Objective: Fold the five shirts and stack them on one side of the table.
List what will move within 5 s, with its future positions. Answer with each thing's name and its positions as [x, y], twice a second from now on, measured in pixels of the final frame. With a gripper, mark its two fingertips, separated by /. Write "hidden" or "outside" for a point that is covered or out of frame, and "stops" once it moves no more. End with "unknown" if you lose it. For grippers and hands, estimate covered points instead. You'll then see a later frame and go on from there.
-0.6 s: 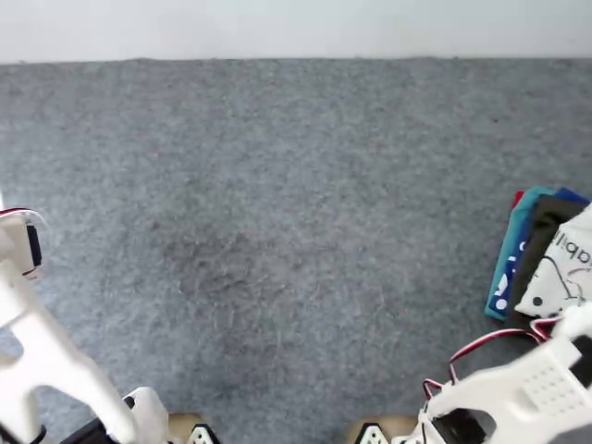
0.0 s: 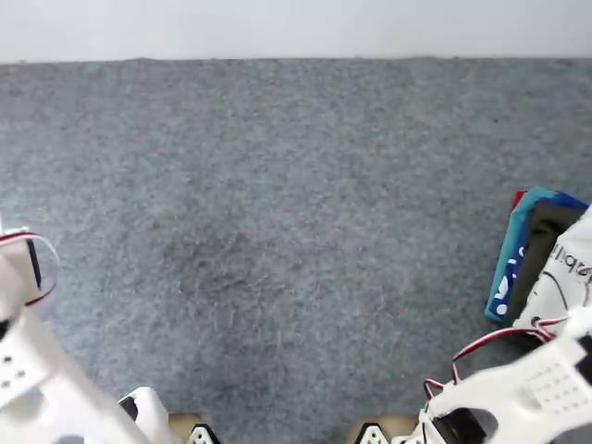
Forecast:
left gripper: outside outside [92, 259]/[81, 266] [133, 264]/[122, 269] [158, 287]/[147, 290] [166, 307]/[155, 309] [164, 312]/[153, 314] stops
right gripper: outside outside [464, 273]/[452, 269] [430, 285]/[418, 282] [416, 312]/[405, 310] [425, 333]/[414, 330] [454, 348]/[445, 343] [455, 349]/[446, 343] [455, 349]/[446, 343] [443, 343]/[434, 339] [429, 336]/[418, 333]

